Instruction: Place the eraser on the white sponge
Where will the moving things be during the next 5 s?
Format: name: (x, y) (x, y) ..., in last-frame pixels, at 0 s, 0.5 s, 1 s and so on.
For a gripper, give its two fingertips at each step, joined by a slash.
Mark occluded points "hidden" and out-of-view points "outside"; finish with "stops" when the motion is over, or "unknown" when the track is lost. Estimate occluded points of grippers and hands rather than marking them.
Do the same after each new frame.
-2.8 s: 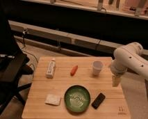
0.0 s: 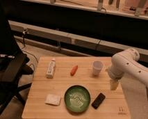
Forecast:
robot's right gripper: (111, 90)/(106, 73) (110, 92)/(104, 76) (110, 93)/(102, 77) (110, 93)/(101, 77) (110, 93)/(101, 77) (109, 95)/(100, 79) (108, 95)/(100, 79) (107, 97)/(99, 81) (106, 96)/(98, 80) (94, 89)/(85, 75) (89, 85)/(79, 70)

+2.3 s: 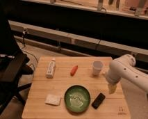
robot's right gripper: (109, 94)/(101, 77) (108, 95)/(100, 79) (107, 96)/(99, 80) (107, 97)/(99, 81) (101, 92)/(92, 77) (90, 86)/(79, 71) (90, 86)/(80, 72) (89, 86)/(79, 72) (89, 87)/(78, 74) (89, 88)/(79, 75) (89, 88)/(78, 75)

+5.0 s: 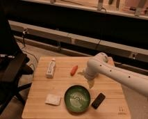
robot's right gripper: (89, 88)/(78, 75) (88, 88)/(78, 76) (89, 89)/(78, 77) (88, 85)/(78, 74) (85, 75)/(75, 64) (82, 75)/(72, 65) (84, 75)/(74, 65) (83, 76)/(73, 66) (83, 76)/(73, 66) (84, 76)/(74, 67) (82, 77)/(73, 67)

